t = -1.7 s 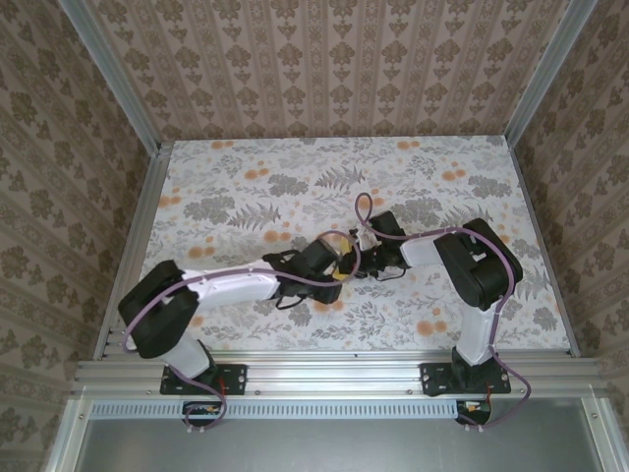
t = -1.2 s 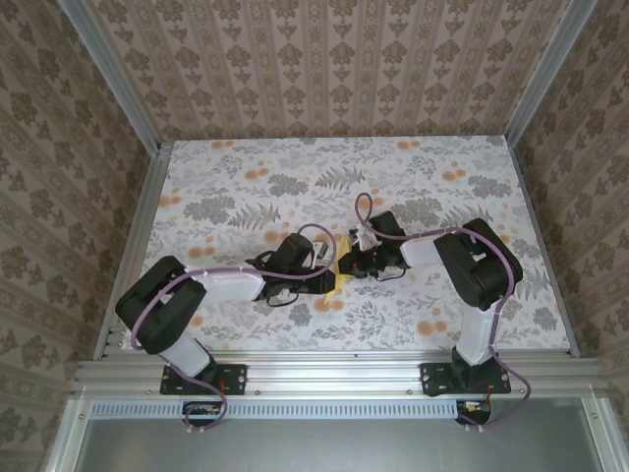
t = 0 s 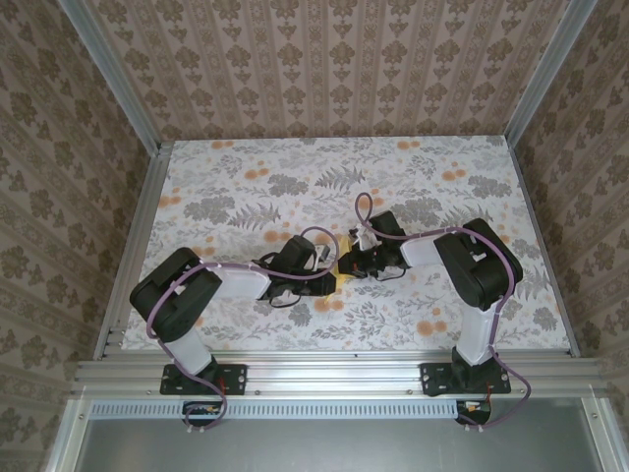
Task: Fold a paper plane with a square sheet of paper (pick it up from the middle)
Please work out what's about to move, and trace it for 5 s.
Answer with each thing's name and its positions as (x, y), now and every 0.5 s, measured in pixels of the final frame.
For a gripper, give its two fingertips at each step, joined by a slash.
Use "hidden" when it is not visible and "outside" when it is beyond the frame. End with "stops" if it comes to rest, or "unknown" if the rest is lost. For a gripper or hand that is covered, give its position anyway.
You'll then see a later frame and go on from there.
robot's left gripper: (332, 286)/(335, 286) (331, 287)/(332, 287) (332, 287)/(333, 287) (332, 287)/(333, 287) (332, 287)/(333, 287) (330, 291)/(332, 292) (329, 293)/(331, 293) (329, 294)/(330, 294) (329, 295)/(330, 295) (327, 299)/(327, 299) (322, 301)/(323, 302)
robot's right gripper: (335, 272)/(337, 273) (340, 268)/(344, 269) (345, 261)/(346, 261) (340, 274)/(341, 274) stops

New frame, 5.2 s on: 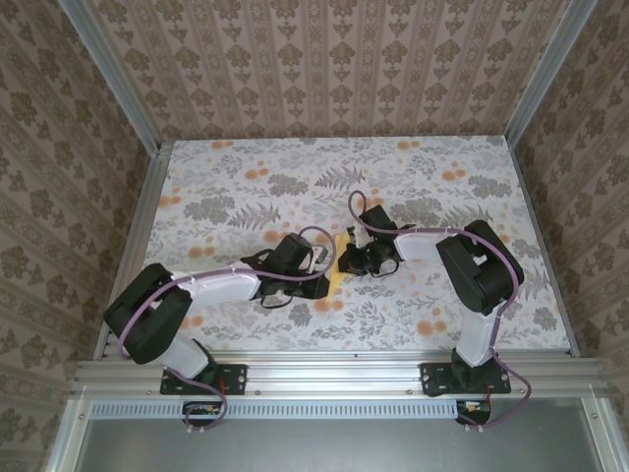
robot's left gripper: (325, 290)/(327, 290) (328, 293)/(330, 293) (324, 303)/(325, 304) (326, 283)/(327, 283) (329, 283)/(330, 283) (328, 284)/(328, 284) (328, 284)/(328, 284) (328, 284)/(328, 284) (327, 284)/(328, 284) (324, 284)/(326, 284) (325, 274)/(330, 273)
robot's right gripper: (340, 271)/(340, 271) (340, 271)/(340, 271) (340, 271)/(340, 271) (339, 270)/(340, 271) (339, 270)/(340, 271) (343, 251)/(350, 253) (335, 241)/(346, 243) (341, 248)/(348, 249) stops

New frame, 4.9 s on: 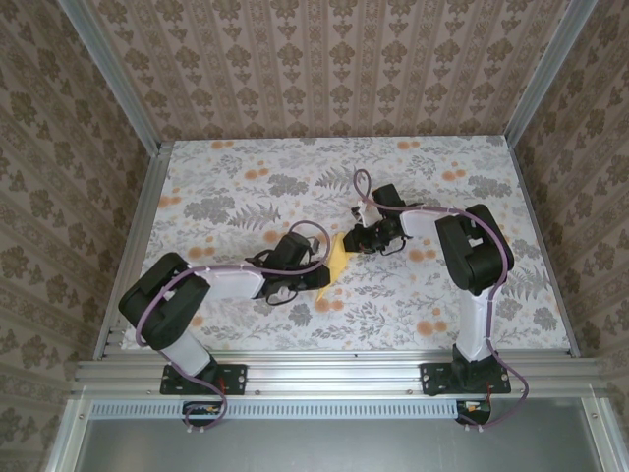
robot's left gripper: (323, 278)/(328, 277) (333, 265)/(338, 264) (333, 268)/(337, 268) (333, 270)/(335, 269) (333, 270)/(334, 270) stops
robot's right gripper: (343, 249)/(347, 250) (342, 249)/(347, 250) (342, 249)/(348, 250) (342, 249)/(347, 250) (343, 232)/(347, 233) (331, 257)/(331, 257) (331, 246)/(331, 247) (340, 220)/(341, 221) (335, 218)/(336, 219) (324, 249)/(324, 249) (329, 240)/(329, 240)

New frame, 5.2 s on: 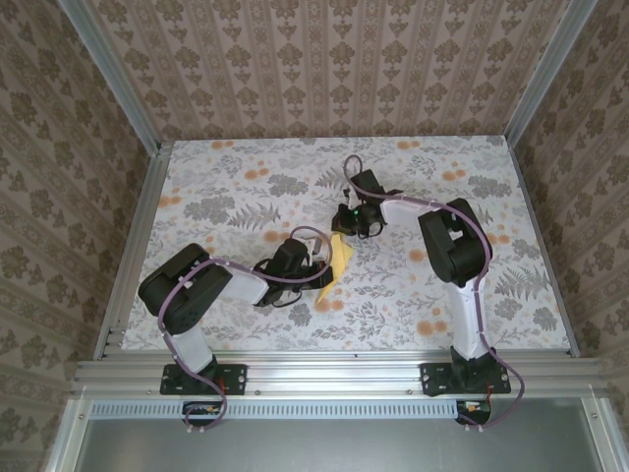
robot's left gripper: (332, 275)/(332, 275) (331, 275)/(332, 275) (328, 279)/(332, 279) (326, 285)/(329, 285) (324, 294)/(329, 293) (325, 299)/(330, 299) (321, 310)/(325, 310) (315, 311)/(319, 311) (325, 292)/(327, 291) (320, 297)/(321, 297) (321, 297)/(322, 297)
robot's right gripper: (334, 229)/(334, 229) (335, 225)/(336, 225) (328, 254)/(328, 255) (327, 257)/(327, 257) (325, 257)/(326, 257) (325, 257)/(326, 257) (325, 257)/(326, 257) (326, 255)/(327, 255) (326, 255)/(327, 255) (326, 254)/(327, 254) (319, 261)/(320, 262)

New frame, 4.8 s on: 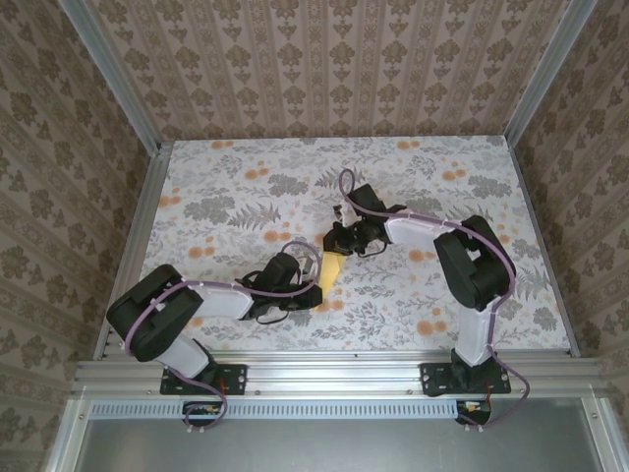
robot's left gripper: (321, 297)/(322, 297) (321, 297)/(322, 297) (321, 297)/(322, 297) (318, 299)/(324, 299) (302, 270)/(325, 275) (313, 267)/(335, 276) (317, 267)/(325, 270) (314, 267)/(314, 267) stops
robot's right gripper: (323, 251)/(324, 251) (319, 271)/(321, 271) (324, 247)/(325, 247) (328, 220)/(335, 223) (361, 224)/(386, 234) (386, 232)/(413, 248) (383, 231)/(408, 246) (363, 258)/(383, 265) (329, 282)/(350, 283) (316, 290)/(335, 291) (310, 286)/(327, 288)

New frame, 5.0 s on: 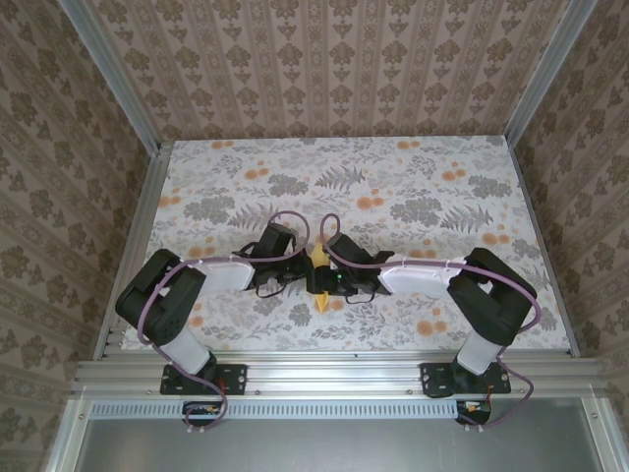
yellow folded paper plane: (320, 275) (321, 275) (321, 275) (332, 263) (357, 238) (360, 233) stops
robot's left gripper: (311, 268)/(311, 268) (312, 268)/(312, 268) (310, 268)/(312, 267) (288, 261)/(299, 254) (245, 265)/(263, 252) (240, 270)/(260, 258) (238, 272)/(259, 259) (227, 261)/(251, 248) (179, 237)/(213, 221) (171, 240)/(206, 230) (177, 231)/(212, 226)
robot's right gripper: (310, 286)/(327, 288) (317, 288)/(327, 288) (321, 286)/(326, 287) (333, 276)/(334, 276) (366, 239)/(367, 239) (364, 243)/(367, 243) (364, 244)/(364, 244) (356, 219)/(381, 218) (428, 203)/(467, 211) (444, 227)/(480, 236) (436, 215)/(471, 222)

